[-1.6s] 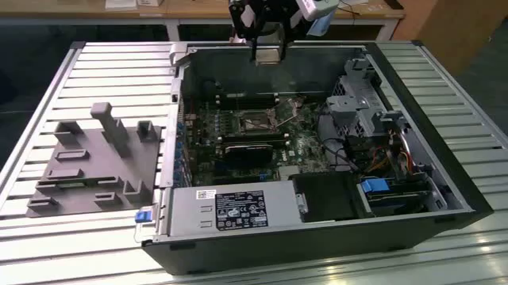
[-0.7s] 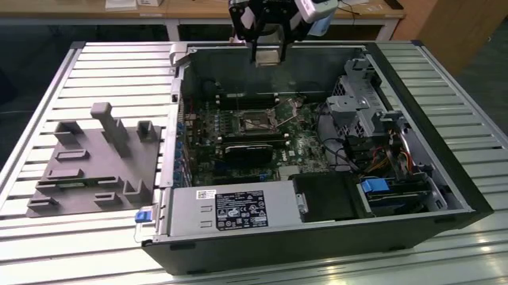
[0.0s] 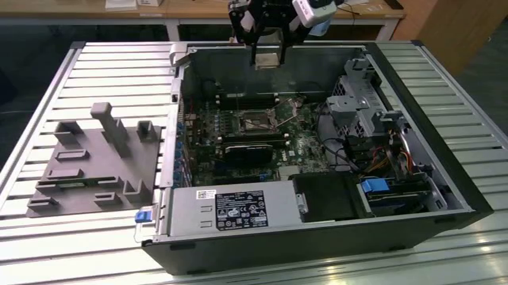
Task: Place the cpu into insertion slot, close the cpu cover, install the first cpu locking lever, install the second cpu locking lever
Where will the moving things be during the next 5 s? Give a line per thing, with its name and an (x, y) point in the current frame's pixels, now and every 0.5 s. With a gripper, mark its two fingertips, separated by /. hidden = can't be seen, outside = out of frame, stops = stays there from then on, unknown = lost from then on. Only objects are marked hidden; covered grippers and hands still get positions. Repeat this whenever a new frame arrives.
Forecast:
silver square CPU: (267, 61) (266, 64) (266, 67) (266, 69) (265, 71) (265, 74) stops
gripper: (278, 69)/(255, 69) (278, 71)/(255, 72) (277, 74)/(255, 75) (277, 78)/(254, 78) (276, 81)/(254, 81) (276, 82)/(254, 82) (277, 83)/(255, 82) stops

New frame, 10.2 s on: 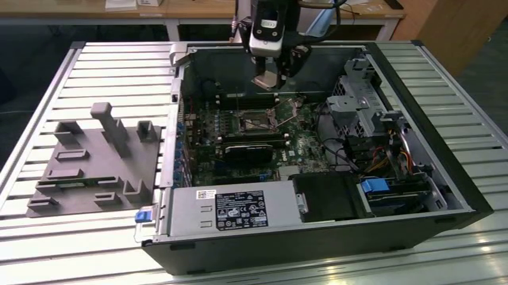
silver square CPU: (266, 81) (266, 81) (266, 82) (266, 84) (266, 85) (266, 87) (266, 88) (266, 91) (266, 93) stops
gripper: (279, 92)/(262, 82) (279, 94)/(264, 82) (279, 95)/(265, 83) (279, 97)/(266, 84) (278, 98)/(267, 85) (278, 100)/(268, 86) (277, 102)/(269, 88) (276, 105)/(269, 90) (274, 107)/(268, 92) stops

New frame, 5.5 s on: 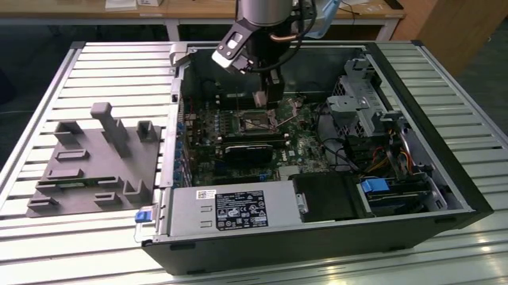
silver square CPU: (265, 98) (265, 100) (265, 102) (265, 104) (265, 106) (264, 107) (264, 109) (263, 110) (263, 112) stops
gripper: (272, 113)/(268, 98) (272, 115)/(268, 100) (271, 117)/(268, 102) (271, 119)/(268, 104) (271, 121)/(268, 106) (271, 122)/(269, 108) (270, 124)/(268, 109) (268, 125)/(266, 110) (267, 125)/(265, 111) stops

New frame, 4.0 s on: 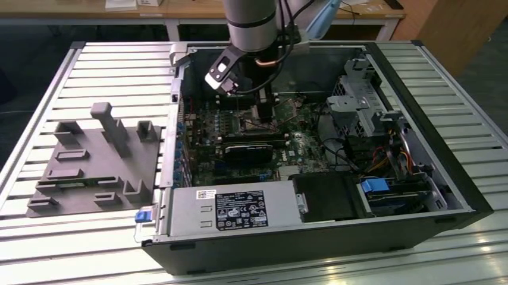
silver square CPU: (263, 112) (261, 112) (260, 113) (259, 114) (258, 115) (258, 116) (257, 116) (256, 117) stops

